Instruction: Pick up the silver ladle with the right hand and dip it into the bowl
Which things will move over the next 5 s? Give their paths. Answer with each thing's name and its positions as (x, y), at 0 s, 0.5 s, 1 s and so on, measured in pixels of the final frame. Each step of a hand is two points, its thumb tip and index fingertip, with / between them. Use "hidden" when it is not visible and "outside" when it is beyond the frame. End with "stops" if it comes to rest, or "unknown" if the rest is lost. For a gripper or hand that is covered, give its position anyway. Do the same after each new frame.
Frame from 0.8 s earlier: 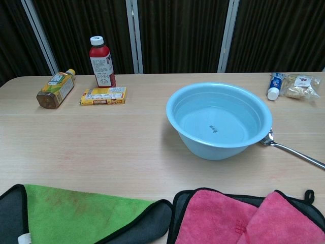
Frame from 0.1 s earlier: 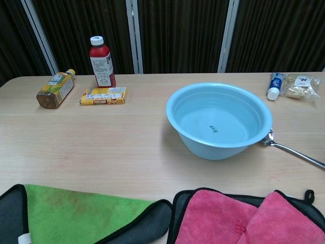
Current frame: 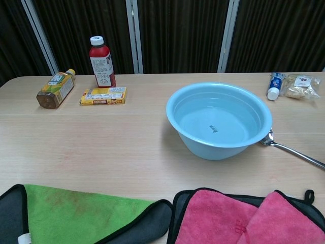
silver ladle: (295, 151) (295, 151) (295, 151) (295, 151) (295, 151) (295, 151) (295, 151) (295, 151) (295, 152) (297, 156) (303, 158)
right robot hand: outside (324, 158)/(324, 144) (324, 154)/(319, 139) (324, 155)/(322, 139) (324, 161)/(324, 145) (324, 167)/(323, 152) (324, 172)/(320, 158) (321, 171)/(317, 160) (321, 169)/(319, 161) (324, 168)/(323, 161) outside

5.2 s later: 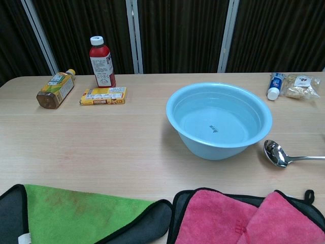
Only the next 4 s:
silver ladle: (305, 158) (315, 155) (322, 137) (324, 115) (320, 127) (302, 123) (278, 117) (264, 122) (250, 128)
right robot hand: outside outside outside outside outside outside (319, 103)/(321, 97) (296, 112)/(298, 106) (279, 123)/(280, 116)

